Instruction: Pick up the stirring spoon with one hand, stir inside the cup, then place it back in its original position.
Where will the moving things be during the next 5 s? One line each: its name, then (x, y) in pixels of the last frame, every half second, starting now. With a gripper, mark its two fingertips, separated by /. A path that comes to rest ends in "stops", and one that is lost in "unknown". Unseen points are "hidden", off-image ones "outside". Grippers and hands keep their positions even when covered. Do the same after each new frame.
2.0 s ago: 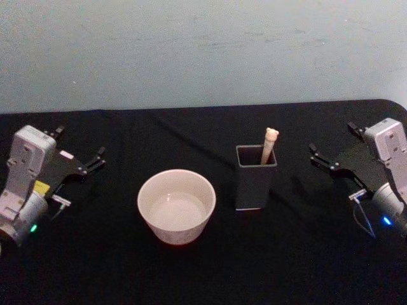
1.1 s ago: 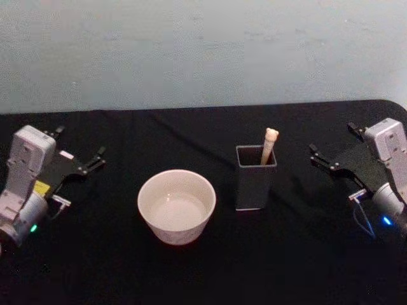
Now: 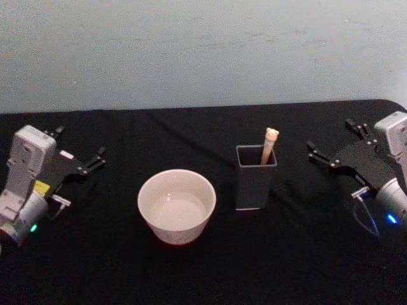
metal spoon with cream handle: (261, 166) (261, 166) (261, 166) (261, 166) (261, 166) (262, 166) (262, 166) (263, 166) (263, 165) (261, 148) (241, 142)
robot's right gripper: (312, 145)/(348, 124) (291, 154)/(325, 131) (266, 146)/(297, 126) (257, 145)/(288, 126) (256, 146)/(286, 128) (257, 145)/(285, 128) (264, 140)/(278, 132) (269, 139)/(275, 135) (268, 138)/(275, 134) (268, 120)/(275, 116) (279, 86)/(286, 82)

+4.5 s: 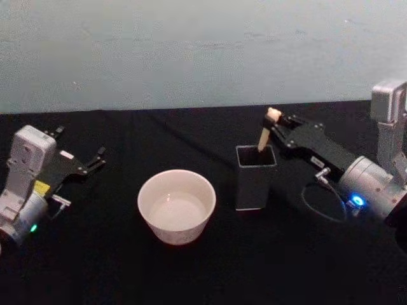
metal spoon with cream handle: (261, 148) (241, 142) (221, 136) (198, 149) (182, 180) (173, 186) (181, 177) (184, 182) (171, 188) (175, 169) (189, 173)
robot's right gripper: (268, 120)/(275, 116) (279, 86)/(286, 82) (245, 81)/(252, 76) (203, 123)/(210, 117) (183, 157)/(188, 150) (164, 164)/(170, 157) (178, 145)/(183, 139) (185, 159)/(191, 152) (163, 162)/(168, 155) (172, 139)/(178, 133) (187, 144)/(193, 138)

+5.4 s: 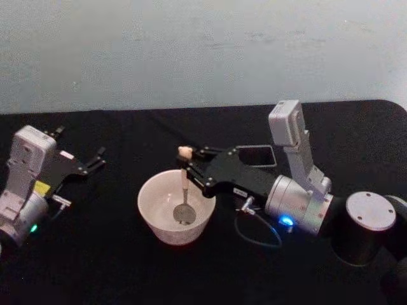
metal spoon with cream handle: (185, 186) (167, 192) (180, 177) (187, 180) (189, 186) (191, 179) (194, 171) (211, 156) (238, 134) (266, 113) (264, 133)
robot's right gripper: (182, 158)/(188, 152) (162, 165)/(168, 159) (172, 148)/(178, 142) (188, 148)/(194, 142) (175, 165)/(181, 159) (168, 150)/(174, 144) (186, 146)/(192, 141) (212, 116)/(219, 112) (257, 78)/(265, 76) (277, 80)/(285, 77) (275, 100)/(283, 97)

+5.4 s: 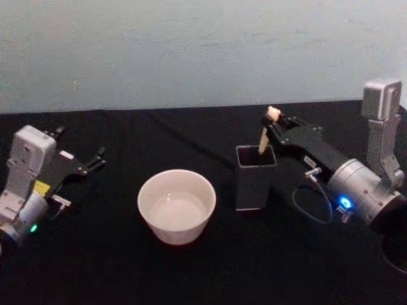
metal spoon with cream handle: (262, 148) (260, 157) (260, 163) (261, 164) stops
robot's right gripper: (268, 119)/(276, 116) (264, 133)/(272, 131) (265, 133)/(272, 131) (259, 134)/(276, 128) (252, 137)/(283, 126) (263, 106)/(301, 92) (313, 116)/(356, 105) (308, 149)/(347, 140) stops

